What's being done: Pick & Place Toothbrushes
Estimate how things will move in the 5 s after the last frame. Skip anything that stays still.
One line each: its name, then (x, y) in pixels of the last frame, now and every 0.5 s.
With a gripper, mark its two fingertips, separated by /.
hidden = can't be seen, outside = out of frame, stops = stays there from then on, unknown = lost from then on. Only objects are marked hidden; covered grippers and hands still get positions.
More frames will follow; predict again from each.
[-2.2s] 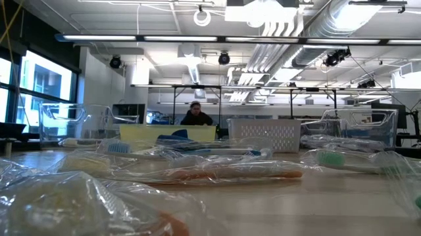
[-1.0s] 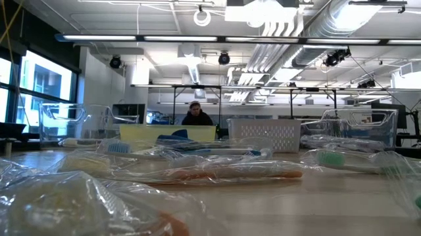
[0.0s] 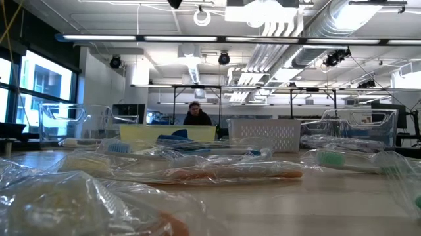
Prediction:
robot's left gripper: outside (208, 30)/(202, 16) (194, 84)/(186, 72) (183, 121)/(173, 111) (176, 145)/(165, 136) (168, 149)/(155, 140) (156, 156)/(141, 148) (162, 155)/(148, 148) (163, 155)/(151, 149) (172, 151)/(165, 147) (168, 149)/(166, 147)

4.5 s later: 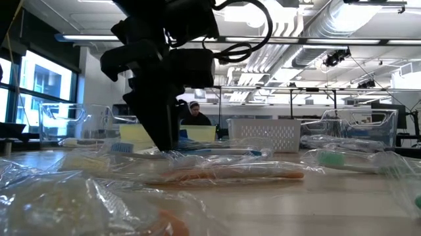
blue and white toothbrush: (186, 152) (188, 153) (186, 151) (185, 117) (184, 82) (177, 84) (168, 107) hidden hidden hidden hidden
robot's left gripper: (172, 151)/(165, 147) (168, 149)/(166, 147) (165, 147)/(165, 147) (175, 100)/(175, 100) (180, 59)/(180, 59) (170, 81)/(170, 81) (167, 111)/(167, 111) (165, 132)/(165, 132) (165, 132)/(166, 132) (184, 109)/(185, 108) (210, 65)/(208, 63)

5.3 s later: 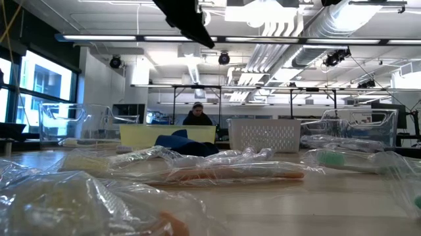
wrapped pale green toothbrush: (130, 157) (130, 157) (130, 157) (130, 157) (130, 157) (130, 157) (130, 157) (131, 156) (128, 147) (143, 102) (230, 40)
robot's left gripper: (211, 46)/(209, 42) (198, 47)/(198, 41) (196, 43)/(198, 35) (141, 77)/(149, 72) (120, 119)/(128, 118) (116, 137)/(135, 136) (105, 163)/(126, 162) (103, 163)/(110, 163) (98, 149)/(99, 149) (121, 105)/(121, 105) (223, 50)/(223, 49)

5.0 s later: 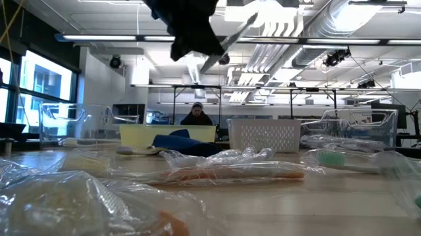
wrapped pale green toothbrush: (229, 43) (249, 10) (249, 10) (247, 13) (247, 13) (248, 14) (248, 12) (254, 24) (264, 45) (266, 80) hidden
robot's left gripper: (219, 54)/(219, 53) (251, 7)/(251, 6) (252, 5)/(252, 4) (250, 9)/(250, 8) (250, 9)/(250, 8) (250, 9)/(250, 7) (250, 12)/(251, 4) (233, 1)/outside outside outside outside
robot's right gripper: outside outside outside outside outside outside outside outside (263, 22)/(263, 22) (263, 74)/(263, 74) (265, 101)/(266, 101)

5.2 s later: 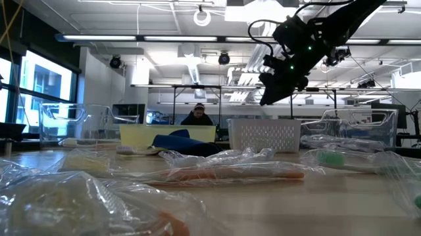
robot's left gripper: outside outside outside outside outside outside outside outside (219, 1)/outside (221, 13)/outside (220, 8)/outside
robot's right gripper: (263, 102)/(268, 101) (257, 58)/(263, 61) outside outside outside outside outside outside outside outside outside

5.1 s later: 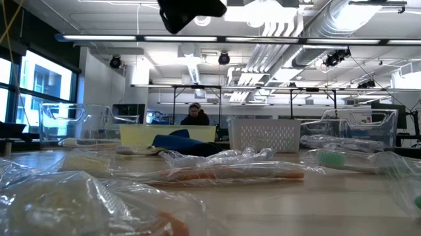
robot's left gripper: (221, 9)/outside (220, 24)/outside (233, 15)/outside (233, 16)/outside outside outside (170, 83)/(156, 69) (158, 166)/(139, 167) (160, 184)/(144, 191) (162, 184)/(148, 191) (160, 185)/(149, 191)

